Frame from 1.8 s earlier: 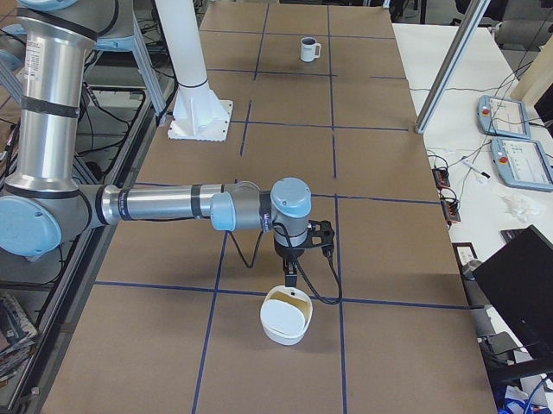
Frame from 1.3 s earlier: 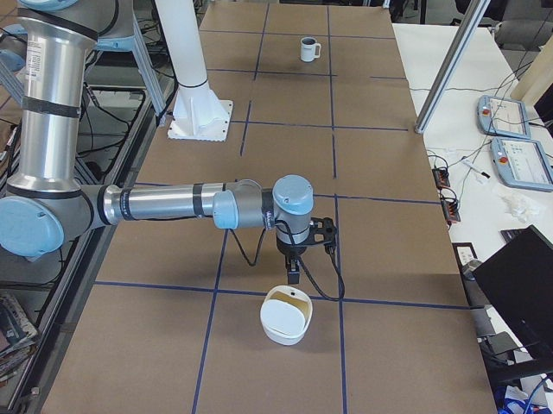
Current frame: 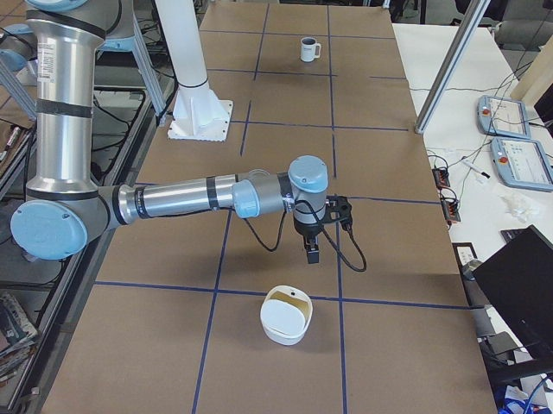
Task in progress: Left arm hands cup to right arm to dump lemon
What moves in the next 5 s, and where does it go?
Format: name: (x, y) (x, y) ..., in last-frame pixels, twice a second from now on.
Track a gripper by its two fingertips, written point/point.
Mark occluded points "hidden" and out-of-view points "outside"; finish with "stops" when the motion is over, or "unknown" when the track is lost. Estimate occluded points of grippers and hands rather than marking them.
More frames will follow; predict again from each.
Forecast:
white mug: (309, 49) (309, 49) (309, 49) (309, 49) (309, 49) (309, 49) (310, 48) (322, 39) (329, 43) (337, 47) (340, 54)
robot's left gripper: outside/(318, 5) (315, 17)/(315, 25) (309, 31)/(310, 39) (307, 35)/(307, 43) (309, 41)/(309, 45) (309, 41)/(310, 45) (309, 41)/(309, 41) (321, 31)/(321, 31) (330, 34)/(330, 35) (337, 38)/(337, 38) (342, 42)/(342, 42)
robot's right gripper: (307, 233)/(312, 260) (307, 232)/(311, 258) (307, 231)/(311, 258) (307, 231)/(311, 258) (306, 231)/(311, 258) (306, 231)/(311, 258) (306, 231)/(311, 258) (313, 220)/(319, 246) (334, 177)/(347, 196) (339, 148)/(349, 163) (330, 115)/(338, 128)

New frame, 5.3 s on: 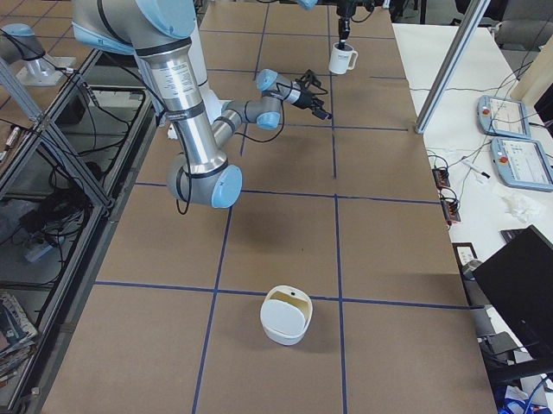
white mug: (342, 59) (341, 66) (339, 73) (336, 75) (334, 77) (332, 78) stops
robot's left gripper: (342, 49)/(342, 49) (344, 56)/(344, 57) (339, 63)/(340, 63) (337, 65)/(338, 65) (335, 66)/(335, 66) (333, 68)/(333, 68) (331, 70)/(331, 70) stops
robot's right gripper: (323, 105)/(331, 117) (314, 93)/(320, 105) (309, 82)/(314, 93) (308, 82)/(312, 92) (310, 79)/(314, 90) (314, 80)/(318, 91) (317, 82)/(321, 93) (319, 82)/(323, 93) (320, 82)/(324, 93) stops

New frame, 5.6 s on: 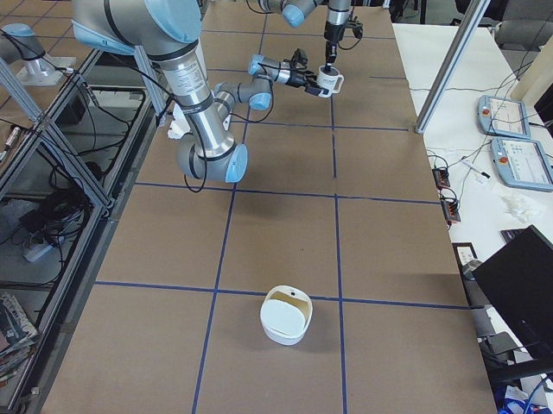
white mug: (328, 81) (328, 81) (328, 82) (327, 82) (327, 83) (330, 92) (334, 103) (333, 123) (328, 151) (323, 183) (317, 219)
robot's left gripper: (328, 72)/(328, 72) (328, 72)/(328, 72) (327, 72)/(328, 72) (327, 68)/(328, 74) (326, 60)/(328, 70) (331, 46)/(333, 56) (335, 33)/(334, 43) (336, 29)/(335, 38) stops
robot's right gripper: (324, 82)/(328, 93) (325, 82)/(329, 92) (324, 82)/(328, 92) (324, 82)/(328, 92) (323, 84)/(328, 93) (324, 84)/(328, 94) (329, 95)/(334, 107) (331, 122)/(336, 137) (325, 149)/(329, 168) (325, 165)/(324, 188) (318, 209)/(316, 234)

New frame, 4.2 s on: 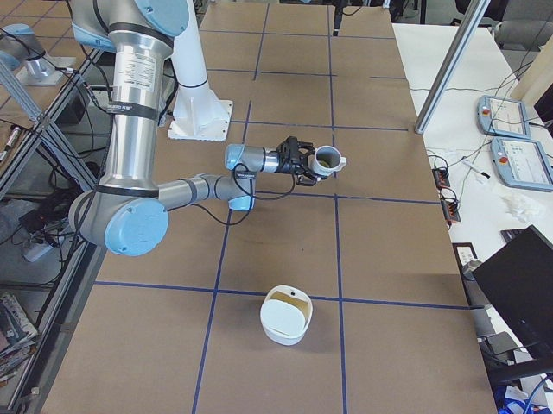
white mug: (327, 161) (320, 197) (314, 234) (308, 264) (303, 264) (298, 264) (294, 264) (293, 265) stops
yellow-green lemon: hidden (314, 211) hidden hidden hidden hidden hidden hidden (287, 298) (286, 293) hidden
robot's right gripper: (325, 155)/(327, 176) (323, 178)/(321, 203) (315, 226)/(312, 251) (314, 246)/(306, 268) (309, 248)/(300, 262) (302, 253)/(294, 261) (301, 256)/(292, 258) (300, 258)/(291, 257) (300, 261)/(290, 256) stops

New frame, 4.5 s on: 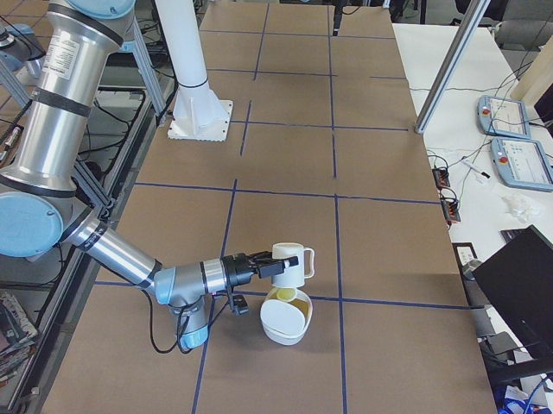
white mug: (290, 265) (289, 263) (288, 261) (289, 262) (292, 266) (303, 256) (318, 239) (344, 200) (354, 150) (357, 111) (345, 94)
robot's right gripper: (299, 259)/(289, 254) (299, 260)/(289, 253) (296, 251)/(288, 256) (290, 244)/(287, 263) (291, 247)/(291, 274) (296, 251)/(301, 279) (313, 231)/(319, 257) (338, 196)/(344, 219) (359, 150)/(364, 167) (350, 108)/(356, 119) (339, 90)/(343, 99)

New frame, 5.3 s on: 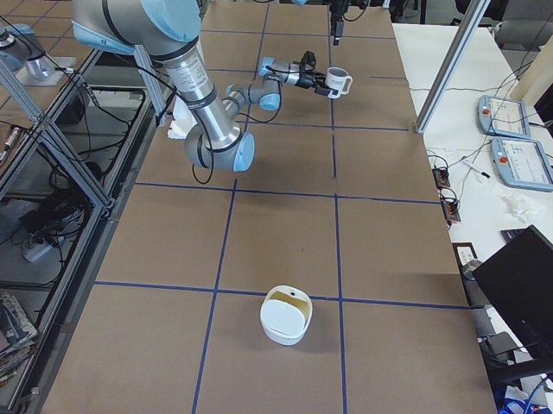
robot's left gripper: (333, 38)/(336, 47) (330, 47)/(335, 56) (332, 50)/(337, 60) (331, 55)/(337, 65) (330, 59)/(335, 69) (327, 63)/(331, 73) (326, 66)/(330, 73) stops
robot's right gripper: (334, 84)/(338, 93) (332, 81)/(335, 91) (327, 80)/(330, 90) (326, 79)/(329, 89) (326, 79)/(329, 89) (326, 78)/(329, 88) (326, 79)/(329, 89) (326, 80)/(329, 89) (325, 82)/(328, 93) (321, 89)/(324, 99) (313, 93)/(316, 102)

